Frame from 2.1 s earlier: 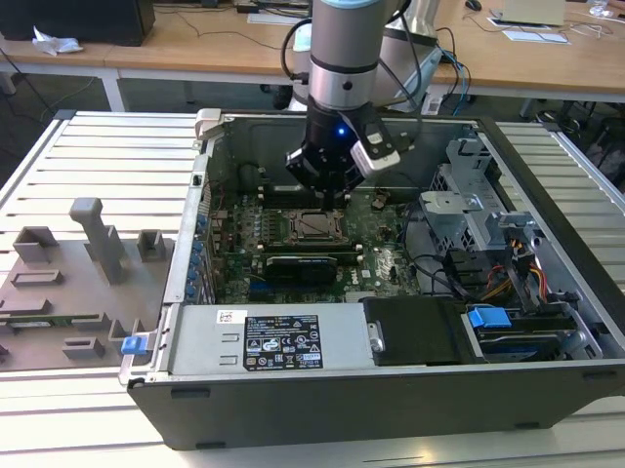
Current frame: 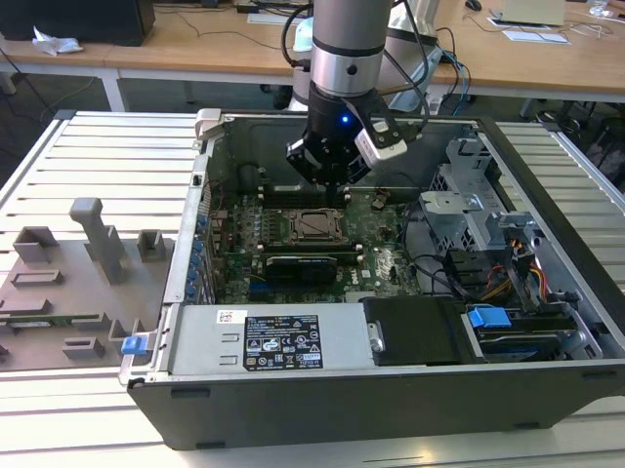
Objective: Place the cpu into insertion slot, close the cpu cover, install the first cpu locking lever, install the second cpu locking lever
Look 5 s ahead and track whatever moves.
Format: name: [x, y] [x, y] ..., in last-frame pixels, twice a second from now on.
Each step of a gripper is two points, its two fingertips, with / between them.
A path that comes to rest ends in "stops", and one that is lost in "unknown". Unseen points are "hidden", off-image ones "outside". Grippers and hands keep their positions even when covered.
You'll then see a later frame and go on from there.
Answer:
gripper: [329, 203]/[329, 203] [329, 203]/[329, 203] [330, 206]/[329, 206] [330, 212]/[329, 212] [329, 218]/[329, 218] [326, 220]/[326, 220] [321, 222]/[321, 222] [315, 226]/[314, 226] [302, 231]/[302, 231] [296, 236]/[296, 236] [290, 242]/[289, 242]

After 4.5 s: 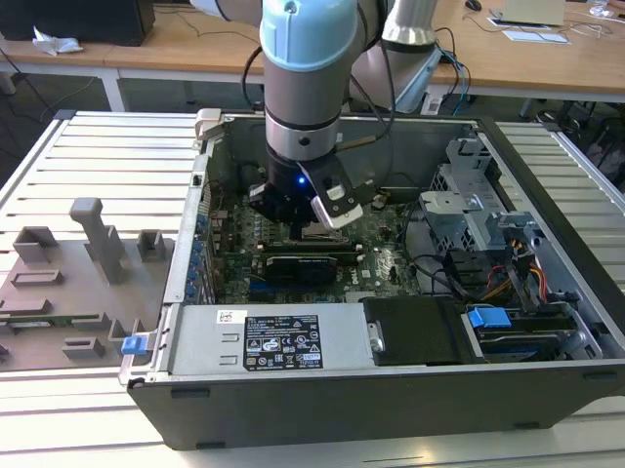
gripper: [296, 236]/[296, 236] [290, 242]/[289, 242] [288, 243]/[288, 243] [287, 240]/[286, 240] [286, 239]/[286, 239] [286, 241]/[286, 241] [287, 238]/[286, 238] [289, 234]/[288, 234] [299, 232]/[299, 233] [312, 230]/[311, 230] [322, 229]/[322, 229]

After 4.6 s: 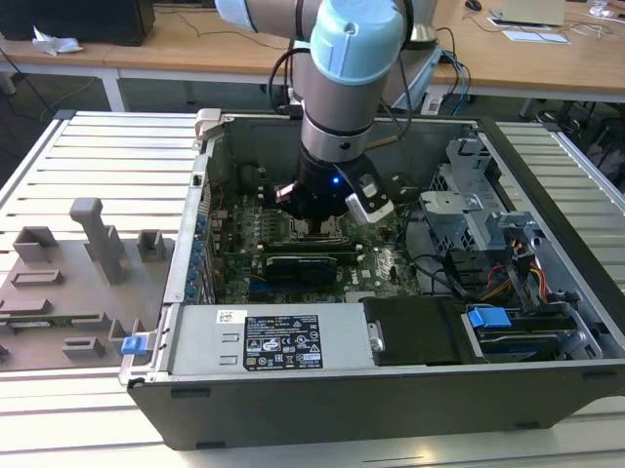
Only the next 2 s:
gripper: [315, 230]/[314, 230] [324, 229]/[323, 229] [326, 224]/[325, 224] [327, 212]/[327, 212] [328, 207]/[327, 207]

